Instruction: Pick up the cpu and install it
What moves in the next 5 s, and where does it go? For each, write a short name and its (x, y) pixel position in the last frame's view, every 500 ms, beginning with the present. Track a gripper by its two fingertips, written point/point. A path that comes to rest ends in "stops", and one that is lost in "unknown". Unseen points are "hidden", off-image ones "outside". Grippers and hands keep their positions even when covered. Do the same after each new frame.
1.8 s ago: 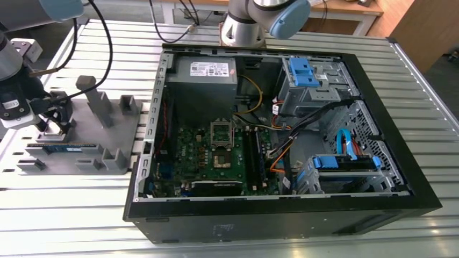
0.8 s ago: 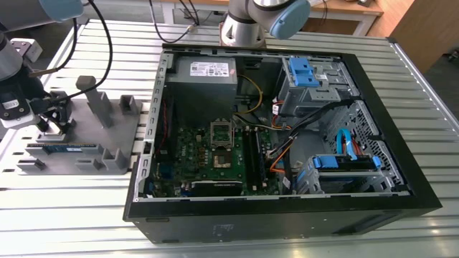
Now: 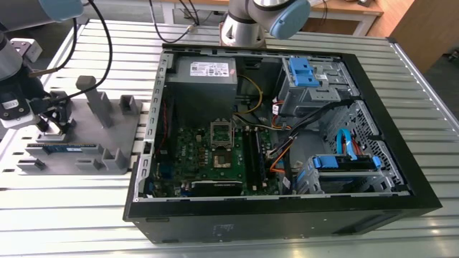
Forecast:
square silver CPU chip: (54, 129) (54, 128) (53, 128) (52, 127) (51, 127) (50, 125) (48, 123) (47, 121) (45, 120) stops
gripper: (68, 137)/(51, 137) (67, 136)/(50, 136) (67, 135)/(50, 135) (67, 135)/(49, 135) (66, 135)/(49, 135) (65, 133)/(48, 134) (64, 132)/(46, 132) (62, 130)/(44, 130) (60, 128)/(42, 128) stops

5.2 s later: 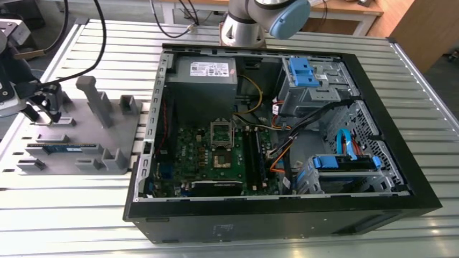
square silver CPU chip: (43, 118) (43, 117) (42, 117) (41, 116) (41, 115) (40, 114) (39, 114) (39, 113) stops
gripper: (59, 127)/(41, 127) (59, 126)/(41, 126) (58, 125)/(40, 125) (58, 125)/(39, 125) (58, 125)/(39, 125) (57, 123)/(38, 123) (55, 122)/(37, 122) stops

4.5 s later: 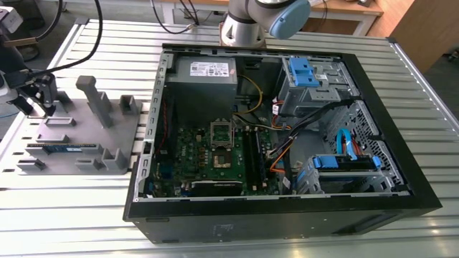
square silver CPU chip: (37, 111) (37, 110) (36, 109) (34, 108) (33, 107) (33, 107) (33, 107) (32, 106) (31, 105) stops
gripper: (54, 120)/(35, 120) (53, 119)/(34, 119) (52, 118)/(33, 118) (51, 117)/(32, 117) (50, 116)/(31, 116) (50, 116)/(30, 116) (50, 116)/(30, 116) (49, 114)/(29, 114) (48, 113)/(28, 113) stops

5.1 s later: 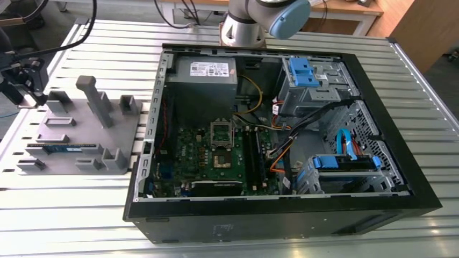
square silver CPU chip: (28, 102) (26, 99) (24, 97) (22, 94) (19, 91) (17, 89) (15, 87) (13, 85) (12, 84) stops
gripper: (45, 110)/(25, 110) (44, 108)/(23, 108) (42, 106)/(21, 106) (39, 103)/(19, 103) (37, 101)/(16, 101) (35, 98)/(13, 98) (32, 95)/(11, 95) (32, 94)/(10, 94) (31, 94)/(9, 94) stops

